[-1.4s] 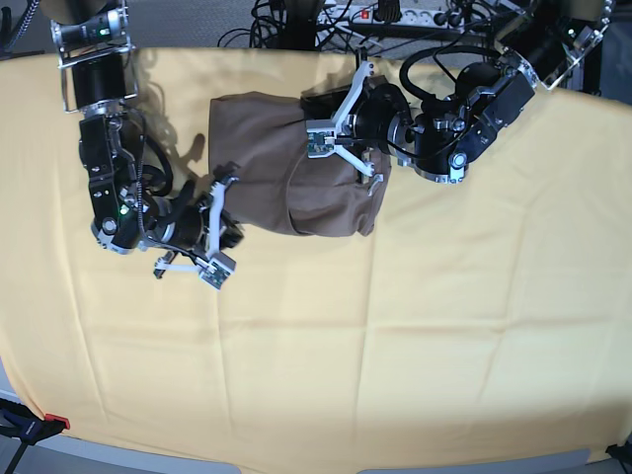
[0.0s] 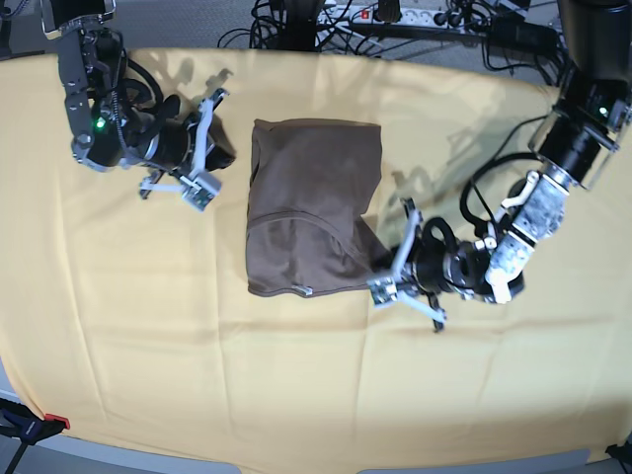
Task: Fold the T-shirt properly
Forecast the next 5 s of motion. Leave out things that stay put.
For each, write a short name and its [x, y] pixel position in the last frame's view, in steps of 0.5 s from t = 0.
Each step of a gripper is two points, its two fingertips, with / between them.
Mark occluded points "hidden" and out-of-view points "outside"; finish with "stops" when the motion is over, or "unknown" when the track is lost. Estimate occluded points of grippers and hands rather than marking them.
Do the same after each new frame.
robot's left gripper: [378, 268]/[378, 267] [346, 231]/[346, 231] [284, 223]/[284, 223] [294, 223]/[294, 223] [316, 258]/[316, 258] [377, 153]/[377, 152] [424, 28]/[424, 27] outside outside [412, 2]/[412, 2] [366, 4]/[366, 4]
robot's right gripper: [240, 163]/[239, 164] [240, 173]/[239, 175] [288, 157]/[287, 159] [268, 142]/[267, 143] [265, 172]/[264, 174] [165, 140]/[164, 142] [145, 24]/[144, 25] outside outside [201, 22]/[200, 22] [227, 9]/[226, 9]

